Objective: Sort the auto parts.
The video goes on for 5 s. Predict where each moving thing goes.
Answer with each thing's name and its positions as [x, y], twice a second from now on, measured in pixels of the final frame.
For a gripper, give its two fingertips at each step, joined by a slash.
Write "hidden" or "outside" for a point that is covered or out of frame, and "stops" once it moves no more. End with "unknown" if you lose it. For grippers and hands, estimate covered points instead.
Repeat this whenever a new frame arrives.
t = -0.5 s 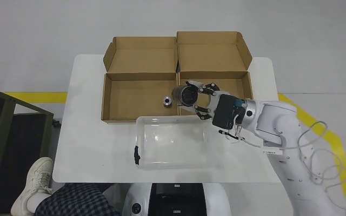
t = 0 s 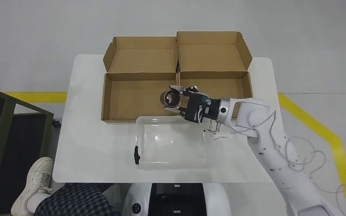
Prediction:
dark hollow metal cylinder: [170, 98] [163, 98] [157, 97] [155, 98] stops
robot's right gripper: [164, 108]/[169, 90] [155, 102]/[159, 87] [151, 102]/[154, 88] [149, 104]/[152, 91] [149, 106]/[152, 93] [149, 107]/[152, 93] [145, 108]/[151, 81] [152, 109]/[163, 70] [187, 109]/[207, 72] [216, 115]/[240, 84] [236, 121]/[263, 93]

